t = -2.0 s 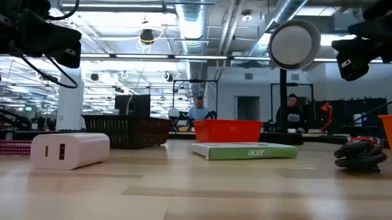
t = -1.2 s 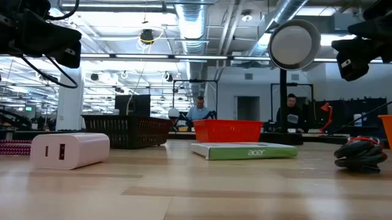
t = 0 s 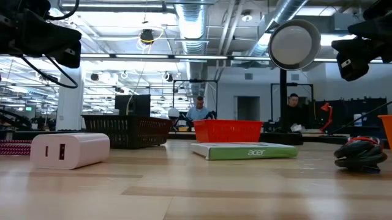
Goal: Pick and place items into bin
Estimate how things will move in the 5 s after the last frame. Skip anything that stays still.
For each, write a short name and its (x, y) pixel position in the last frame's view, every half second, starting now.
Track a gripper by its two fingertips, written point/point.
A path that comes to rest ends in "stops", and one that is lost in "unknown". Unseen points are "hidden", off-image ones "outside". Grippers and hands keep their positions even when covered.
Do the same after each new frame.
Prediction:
pink braided cable: (9, 148) (9, 148) (9, 148) (9, 148) (9, 148) (9, 148) (9, 148) (9, 148) (25, 126) (58, 79) (106, 82)
robot's left gripper: (78, 37)/(78, 37) (78, 37)/(78, 37) (78, 37)/(78, 37) (76, 34)/(76, 34) (90, 16)/(89, 14) (74, 51)/(60, 39) (2, 95)/outside outside outside (19, 102)/(18, 101) (133, 78)/(133, 78)
robot's right gripper: (348, 32)/(333, 44) (348, 32)/(333, 44) (348, 32)/(333, 44) (348, 32)/(333, 44) (348, 32)/(332, 44) (337, 20)/(325, 33) (328, 21)/(319, 33) (326, 28)/(318, 38) (326, 28)/(318, 38) (326, 27)/(318, 38) (324, 30)/(317, 41)

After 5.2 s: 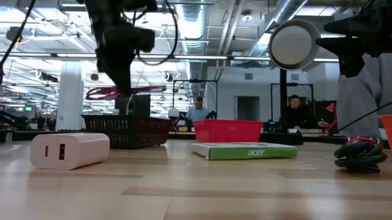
pink braided cable: (124, 92) (132, 105) hidden hidden hidden hidden hidden hidden hidden hidden hidden
black coiled cable with red tie: (361, 155) (361, 155) (361, 155) (361, 155) (361, 155) (361, 155) (362, 154) (353, 152) (327, 130) (251, 86) (148, 73)
robot's left gripper: (128, 96)/(128, 96) (139, 109)/(140, 109) (130, 137)/(132, 136) (126, 121)/(129, 120) (141, 66)/(142, 66) (122, 5)/(125, 3) (102, 23)/(104, 20) (110, 15)/(112, 10) (110, 15)/(112, 10) (114, 11)/(116, 6) (117, 4)/outside
robot's right gripper: (324, 29)/(317, 41) (324, 33)/(317, 45) (323, 37)/(317, 48) (324, 36)/(316, 46) outside (312, 2)/(293, 16) (378, 104)/(339, 109) (371, 158)/(332, 151) (342, 157)/(325, 154) (223, 43)/(219, 43) (140, 85)/(138, 80)

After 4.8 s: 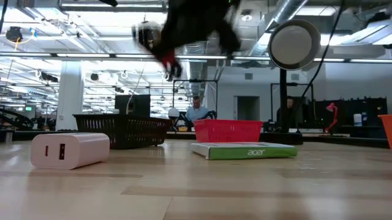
black coiled cable with red tie: (158, 49) (132, 110) (121, 115) hidden hidden hidden hidden hidden hidden hidden hidden
black plastic basket: (123, 131) (123, 131) (134, 131) stops
robot's left gripper: (117, 6)/outside (113, 8)/(115, 2) (111, 9)/(113, 4) (110, 10)/(111, 4) (88, 7)/outside outside outside outside outside outside outside
robot's right gripper: (156, 57)/(154, 54) (133, 110)/(132, 105) (128, 121)/(126, 114) (128, 123)/(123, 108) (149, 50)/(147, 47) outside/(226, 28) outside/(229, 28) outside/(229, 28) outside/(220, 27) outside/(214, 25) outside/(213, 24)

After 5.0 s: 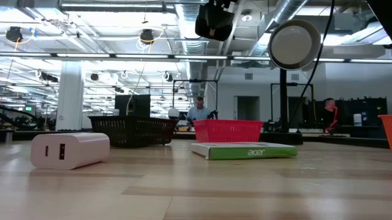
red plastic basket: (228, 132) (228, 132) (228, 132) (228, 132) (228, 132) (228, 132) (228, 132) (228, 132) (227, 132) (223, 130) (220, 131)
white and teal bottle: hidden hidden hidden hidden (1, 149) (17, 125) (160, 60) (220, 74) (214, 120) hidden hidden
robot's left gripper: outside outside outside outside outside (13, 133)/outside (169, 46)/(165, 47) (217, 78)/(214, 81) (213, 118)/(209, 123) (211, 124)/(203, 130) (218, 94)/(210, 102)
robot's right gripper: outside/(213, 24) outside/(216, 25) outside/(287, 11) outside outside outside outside outside stops

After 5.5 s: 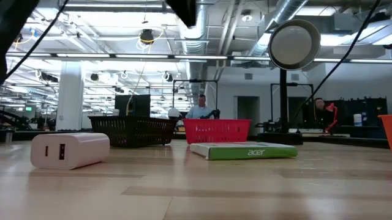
small pink plug adapter: hidden hidden hidden hidden hidden hidden hidden hidden (246, 92) (211, 94) (212, 112)
robot's left gripper: (190, 27)/(186, 28) outside outside (71, 66)/(57, 64) (76, 61)/(63, 59) (76, 62)/(64, 59) (77, 62)/(64, 59) (78, 62)/(66, 58) (83, 62)/(72, 59) (82, 62)/(71, 59) (84, 63)/(75, 60)
robot's right gripper: outside outside outside outside outside outside outside outside (242, 101)/(239, 99) (200, 98)/(208, 98) (201, 115)/(208, 115)

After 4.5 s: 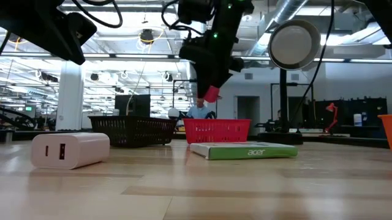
small pink plug adapter: (211, 94) (212, 112) hidden hidden hidden hidden hidden hidden hidden hidden hidden
white USB wall charger: (70, 151) (70, 151) (70, 151) (70, 151) (70, 151) (79, 151) (89, 150) (104, 150) (121, 148) (138, 146) (149, 145)
robot's left gripper: (82, 62)/(71, 59) (84, 63)/(75, 60) (85, 63)/(77, 59) (82, 64)/(71, 61) (89, 64)/(69, 61) (92, 85)/(50, 95) (83, 134)/(36, 151) (128, 115)/(88, 129) (118, 125)/(73, 132) (144, 144)/(106, 155) (161, 135)/(129, 141)
robot's right gripper: (200, 98)/(208, 98) (201, 115)/(208, 115) (203, 126)/(210, 125) (199, 138)/(209, 136) (197, 99)/(207, 102) (216, 3)/(224, 18) outside outside outside outside outside

